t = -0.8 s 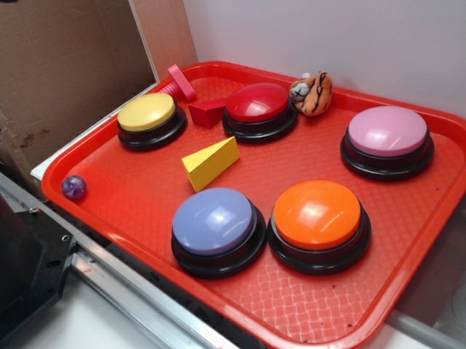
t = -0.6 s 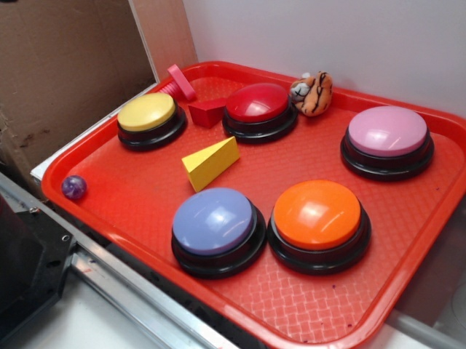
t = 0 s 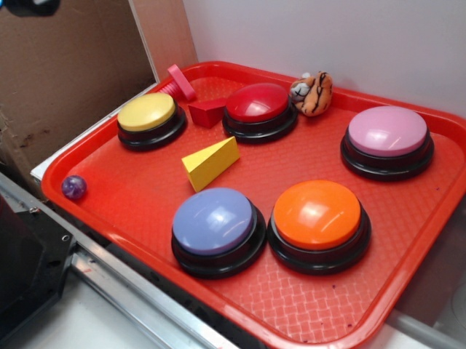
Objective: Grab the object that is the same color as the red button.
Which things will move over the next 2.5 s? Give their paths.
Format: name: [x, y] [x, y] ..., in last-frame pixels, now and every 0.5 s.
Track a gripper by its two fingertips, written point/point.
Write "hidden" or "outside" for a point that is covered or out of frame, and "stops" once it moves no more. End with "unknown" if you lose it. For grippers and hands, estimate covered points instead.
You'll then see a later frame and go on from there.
yellow triangular block: [210, 163] [210, 163] [210, 163] [211, 163] [212, 163] [202, 159]
robot's right gripper: [2, 15]/[46, 16] [89, 78]/[147, 70] [152, 126]/[207, 118] [189, 170]/[242, 164] [197, 186]/[243, 182] [186, 164]/[225, 163]

